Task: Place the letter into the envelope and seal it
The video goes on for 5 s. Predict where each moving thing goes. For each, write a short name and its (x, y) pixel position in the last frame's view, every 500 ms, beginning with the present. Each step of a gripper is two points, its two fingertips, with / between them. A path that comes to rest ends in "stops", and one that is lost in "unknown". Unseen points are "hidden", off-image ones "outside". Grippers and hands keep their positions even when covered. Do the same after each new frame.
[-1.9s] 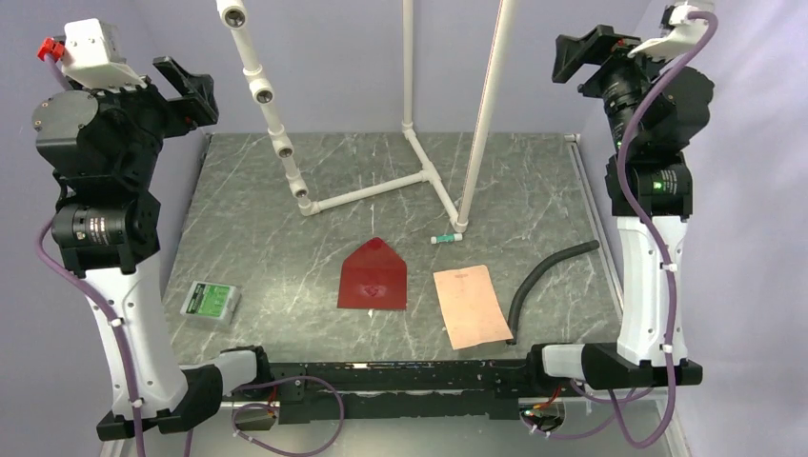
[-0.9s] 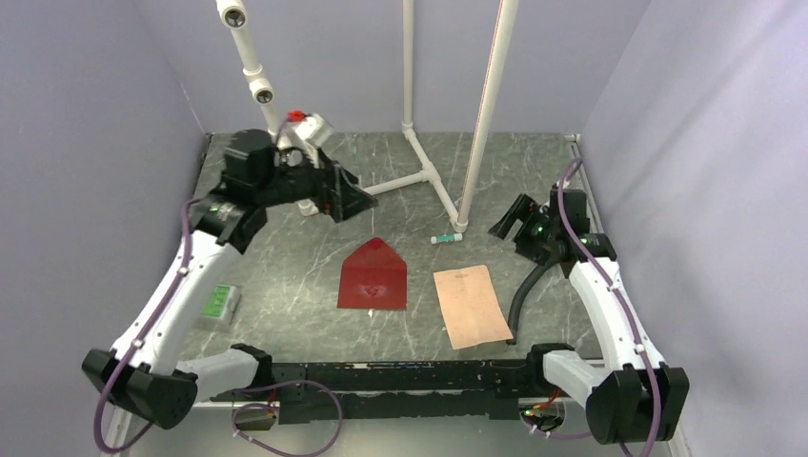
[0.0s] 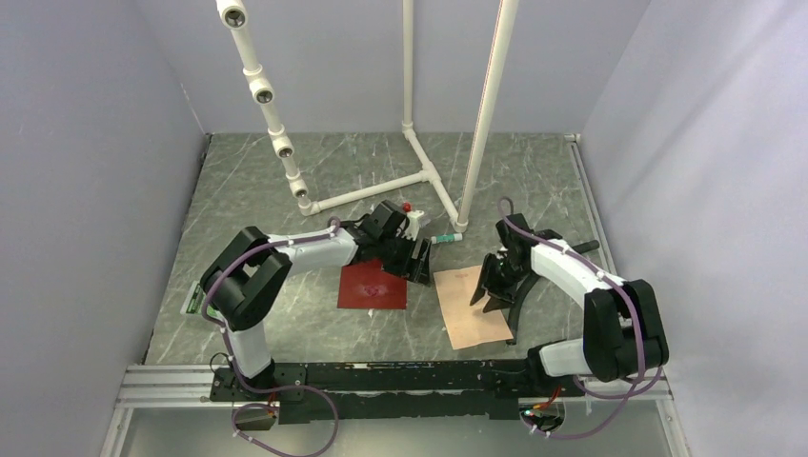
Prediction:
tan paper letter: (471, 307) (460, 306) (446, 301) (446, 301) (444, 302) (443, 302) (442, 297) (424, 272) (413, 271) (408, 274) (408, 264)
red envelope: (372, 276) (372, 276) (372, 276) (373, 276) (375, 276) (388, 274) stops
robot's left gripper: (409, 277)/(430, 284) (399, 280)/(423, 285) (392, 287)/(416, 287) (403, 283)/(426, 278) (407, 277)/(432, 270) (420, 281)/(439, 273) (426, 285)/(427, 285) (419, 258)/(419, 258) (403, 250)/(403, 250) (398, 251)/(400, 258) (390, 247)/(399, 266)
robot's right gripper: (473, 303)/(484, 309) (458, 309)/(468, 317) (449, 287)/(459, 295) (455, 309)/(466, 315) (459, 325)/(467, 329) (455, 330)/(463, 333) (457, 330)/(467, 333) (448, 268)/(474, 274) (442, 244)/(464, 225) (445, 255)/(445, 255) (455, 249)/(455, 249)

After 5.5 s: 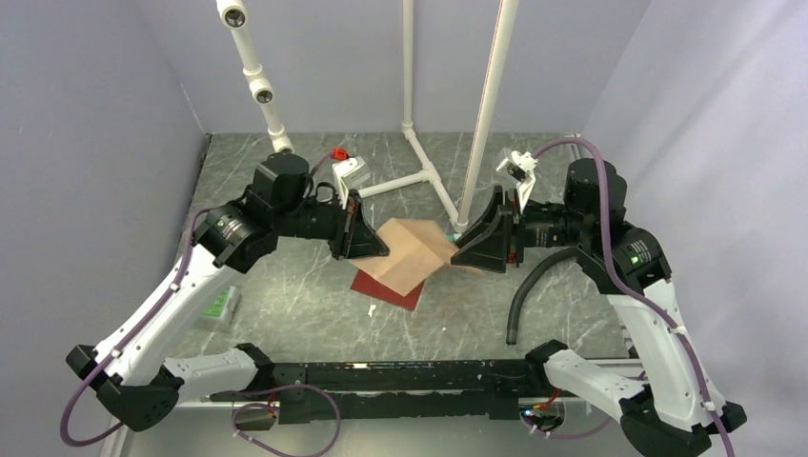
tan paper letter: (409, 254) (399, 244) (393, 267) (396, 265) (406, 242) (404, 240) (403, 249) (397, 249) (405, 226) (408, 215) (409, 218)
robot's left gripper: (388, 249)/(388, 249) (394, 236)/(394, 236) (389, 260)/(389, 261) (389, 257)/(389, 257) (334, 209)/(365, 225) (337, 214)/(363, 230) (393, 235)/(402, 254) (398, 254)/(398, 254) (403, 229)/(403, 229) (408, 214)/(408, 215) (404, 224)/(404, 224)
robot's right gripper: (451, 258)/(452, 247) (451, 263)/(449, 235) (441, 265)/(437, 236) (439, 272)/(433, 250) (437, 247)/(437, 247) (424, 241)/(424, 241) (415, 238)/(415, 238) (411, 234)/(411, 234) (419, 223)/(433, 210) (414, 198)/(414, 198) (414, 202)/(414, 201)

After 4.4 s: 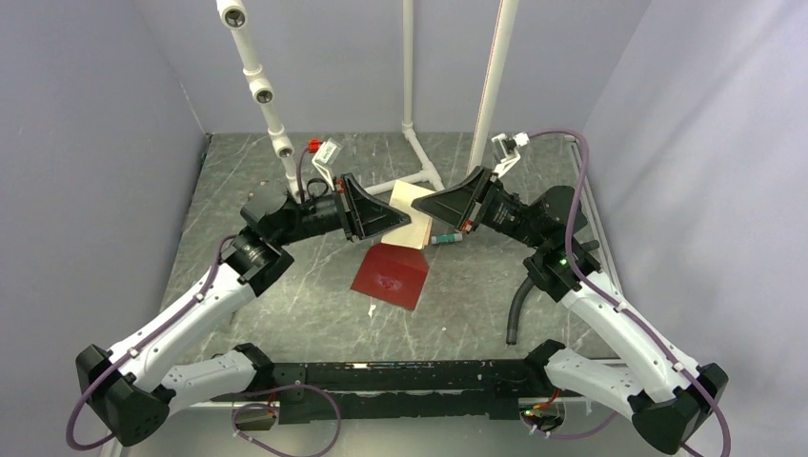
tan paper letter: (408, 215) (409, 218) (408, 215) (410, 217) (443, 241) (439, 255) (428, 265) (433, 263) (423, 274) (424, 285) (398, 264)
red envelope: (393, 273) (393, 273) (393, 273) (393, 273) (393, 273) (393, 273) (393, 273) (393, 273) (382, 276) (378, 282) (377, 283)
robot's left gripper: (409, 215)/(409, 215) (403, 224)/(403, 224) (401, 216)/(401, 216) (391, 218)/(401, 219) (342, 304)/(372, 291) (347, 308)/(376, 293) (348, 294)/(377, 278) (345, 294)/(373, 279) (340, 294)/(369, 279) (334, 282)/(363, 269) (335, 290)/(355, 280)
robot's right gripper: (413, 200)/(414, 199) (414, 200)/(414, 200) (414, 210)/(415, 209) (416, 212)/(416, 212) (450, 240)/(450, 240) (441, 255)/(441, 255) (425, 265)/(425, 265) (434, 255)/(435, 255) (422, 271)/(422, 271) (423, 283)/(423, 283) (396, 258)/(397, 258)

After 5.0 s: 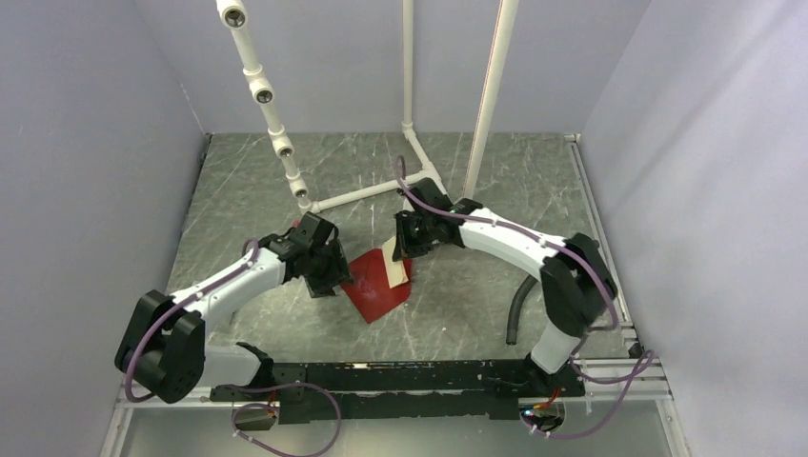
tan paper letter: (395, 263) (397, 273) (393, 280) (387, 287) (383, 290) stops
red envelope: (377, 283) (379, 288) (377, 293) (377, 297) (380, 299) (382, 298) (386, 295) stops
robot's left gripper: (334, 293)/(354, 283) (332, 305)/(353, 294) (333, 312)/(351, 300) (344, 307)/(359, 296) (346, 306)/(361, 296) (348, 304)/(364, 295) (348, 296)/(364, 287) (349, 295)/(365, 286) (354, 291)/(369, 283) (351, 287)/(368, 279) (333, 271)/(359, 259)
robot's right gripper: (395, 258)/(395, 258) (400, 270)/(400, 269) (395, 276)/(396, 276) (391, 286)/(391, 286) (385, 292)/(385, 292) (379, 292)/(379, 292) (380, 286)/(393, 284) (384, 284)/(393, 283) (379, 284)/(384, 283) (379, 283)/(387, 282) (408, 243)/(424, 234)

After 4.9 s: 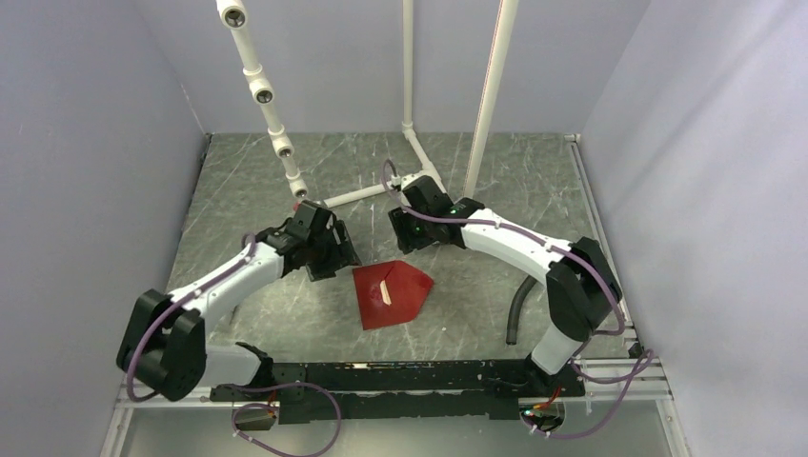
green and white glue stick: hidden (446, 239) (446, 239) (445, 239) (444, 242) (434, 238) (409, 230) (393, 245) hidden hidden (407, 198)
robot's left gripper: (334, 273)/(359, 262) (336, 260)/(363, 249) (342, 255)/(368, 245) (338, 253)/(364, 242) (336, 251)/(362, 239) (337, 246)/(364, 234) (363, 228)/(383, 215) (382, 241)/(390, 232) (388, 243)/(389, 243) (387, 223)/(389, 221) (392, 192)/(392, 190)
robot's right gripper: (401, 246)/(417, 239) (439, 235)/(450, 222) (444, 243)/(452, 230) (442, 246)/(449, 235) (440, 251)/(444, 244) (429, 229)/(432, 226) (403, 236)/(405, 231) (391, 249)/(392, 244) (392, 254)/(395, 246) (414, 222)/(435, 211) (422, 196)/(428, 205)

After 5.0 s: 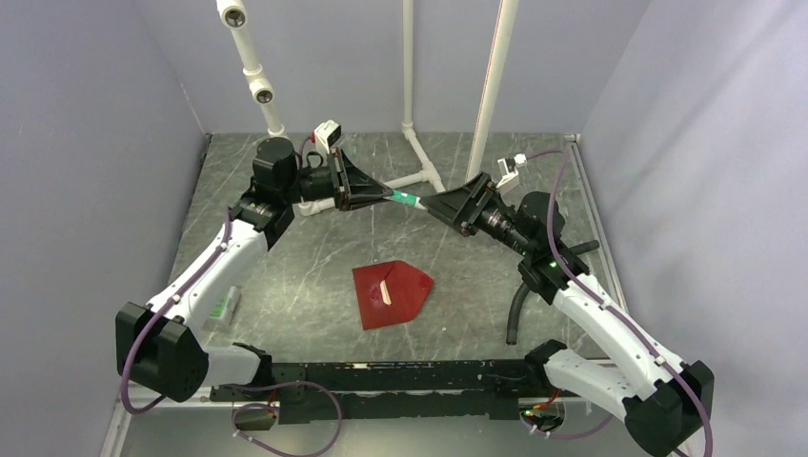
green and white glue stick: (407, 198) (406, 193) (403, 192) (398, 192) (397, 195) (397, 198) (398, 198) (394, 202) (380, 195) (367, 213) (360, 224)
robot's left gripper: (391, 194)/(392, 192) (393, 187)/(393, 185) (392, 186)/(392, 184) (392, 193)/(393, 181) (397, 199)/(398, 191) (398, 198)/(399, 194) (398, 197)/(399, 193) (400, 207)/(401, 203) (379, 193)/(380, 189) (367, 218)/(371, 216) (360, 224)/(364, 222)
robot's right gripper: (422, 198)/(429, 208) (417, 186)/(416, 190) (415, 189)/(415, 192) (409, 187)/(408, 190) (403, 189)/(403, 192) (402, 189)/(403, 195) (403, 192)/(403, 195) (411, 208)/(411, 206) (430, 211)/(432, 207) (432, 254)/(439, 251) (440, 267)/(446, 265)

